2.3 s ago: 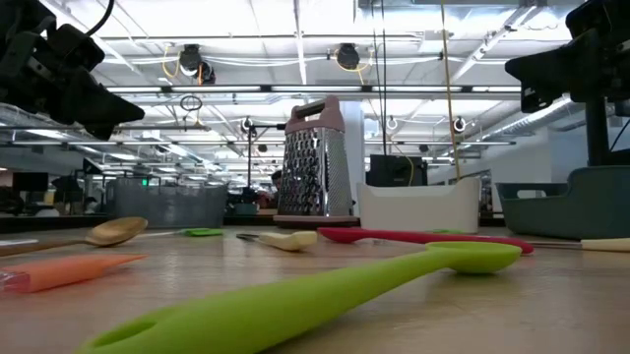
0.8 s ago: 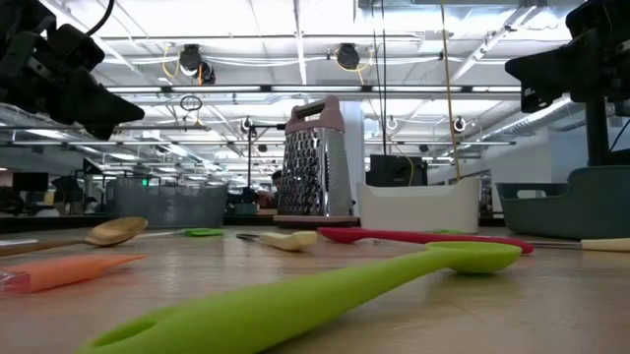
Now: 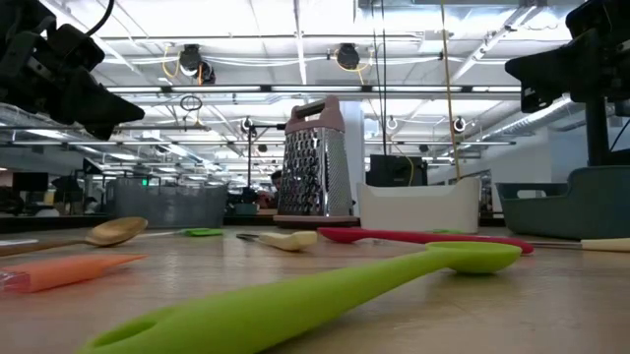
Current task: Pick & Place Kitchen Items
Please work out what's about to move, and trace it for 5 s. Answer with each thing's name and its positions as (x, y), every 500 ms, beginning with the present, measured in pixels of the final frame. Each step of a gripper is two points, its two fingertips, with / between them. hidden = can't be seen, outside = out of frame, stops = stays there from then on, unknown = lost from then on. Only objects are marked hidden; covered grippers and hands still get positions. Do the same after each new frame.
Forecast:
robot's left gripper: (143, 114)/(141, 113) (144, 107)/(143, 105) (145, 105)/(143, 104) (157, 78)/(156, 76) (161, 44)/(160, 42) (179, 33)/(175, 21) (213, 27)/(208, 13) (241, 62)/(240, 50) (231, 126)/(235, 117) (221, 197)/(229, 197) (209, 233)/(220, 234)
robot's right gripper: (512, 79)/(512, 79) (512, 76)/(511, 76) (510, 55)/(510, 55) (502, 31)/(502, 31) (501, 18)/(495, 25) outside/(485, 9) (439, 39)/(437, 46) (429, 62)/(428, 69) (429, 86)/(428, 93) stops

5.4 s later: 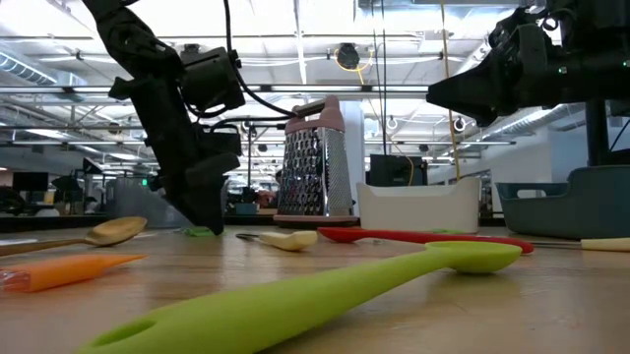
green spatula with clear handle: (173, 232) (161, 223) (167, 208) (173, 194) (179, 179) hidden hidden hidden hidden hidden hidden
robot's left gripper: (209, 234)/(218, 236) (216, 232)/(217, 232) (231, 143)/(233, 143) (217, 135)/(219, 136) (210, 175)/(211, 176) (199, 206)/(201, 207) (196, 205)/(200, 207) (207, 170)/(212, 171) (226, 128)/(230, 127) (234, 120)/(237, 118) (239, 115)/(241, 112)
robot's right gripper: (430, 88)/(428, 95) (430, 88)/(428, 95) (430, 88)/(428, 95) (429, 88)/(428, 95) (429, 88)/(428, 94) (429, 88)/(428, 95) (429, 88)/(428, 95) (430, 88)/(428, 95) (430, 75)/(427, 82) (432, 25)/(425, 38) (373, 28)/(364, 39)

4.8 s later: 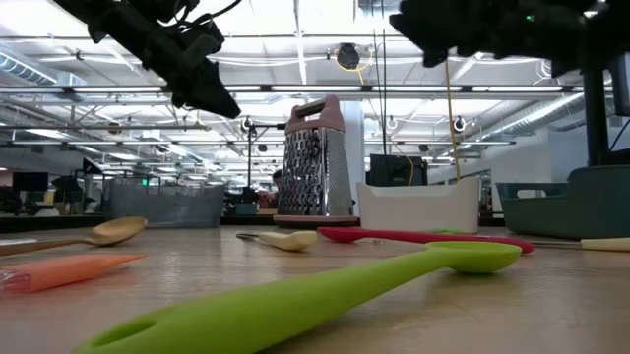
green brush with clear handle: (421, 235) (421, 235) (421, 235) (421, 235) (421, 235) (421, 235) (421, 235) (415, 225) (396, 205) (371, 183) (351, 166)
robot's left gripper: (238, 115)/(241, 112) (238, 115)/(241, 112) (241, 111)/(244, 108) (245, 105)/(248, 102) (245, 106)/(248, 103) (245, 106)/(247, 103) (245, 106)/(247, 103) (245, 106)/(247, 103) (245, 106)/(248, 103) (276, 75)/(277, 69) (318, 125)/(320, 121)
robot's right gripper: (396, 11)/(387, 23) (374, 68)/(365, 77) (405, 146)/(396, 151) (429, 182)/(415, 182) (458, 223)/(435, 217) (461, 225)/(434, 218) (490, 254)/(461, 248) (483, 253)/(474, 252) (414, 205)/(412, 204) (378, 184)/(376, 183) (380, 185)/(378, 185)

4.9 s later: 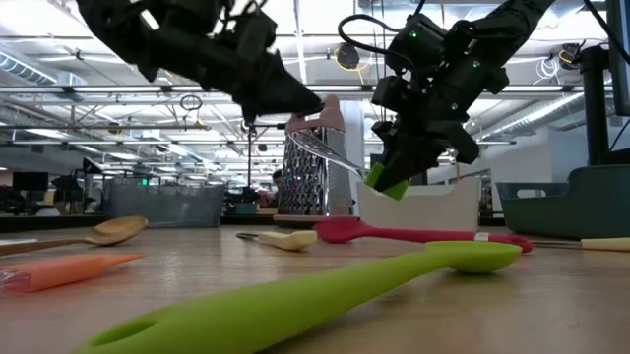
green brush with clear handle: (351, 165) (350, 168) (349, 170) (348, 168) (346, 167) (342, 165) (341, 164) (323, 155) (264, 136) (196, 155) (173, 170)
robot's left gripper: (317, 107)/(319, 102) (318, 144)/(321, 142) (316, 150)/(318, 146) (316, 149)/(318, 146) (313, 153)/(316, 151) (314, 152)/(314, 152) (313, 151)/(314, 151) (299, 140)/(299, 140) (235, 126)/(235, 126) (177, 134)/(178, 135) (161, 155)/(161, 156)
robot's right gripper: (380, 185)/(378, 185) (380, 185)/(378, 184) (381, 185)/(379, 185) (380, 185)/(379, 185) (377, 183)/(375, 182) (369, 176)/(368, 176) stops

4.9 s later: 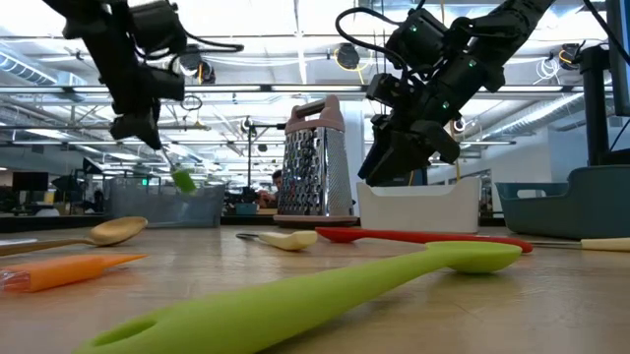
green brush with clear handle: (174, 166) (166, 187) (162, 193) (163, 191) hidden hidden hidden hidden hidden hidden hidden
robot's left gripper: (161, 148)/(161, 148) (168, 176)/(168, 176) (158, 174)/(151, 181) (171, 163)/(157, 178) (148, 165)/(137, 179) (173, 131)/(175, 137) (187, 128)/(185, 119) (176, 160)/(174, 135) (70, 125)/(84, 101) outside outside

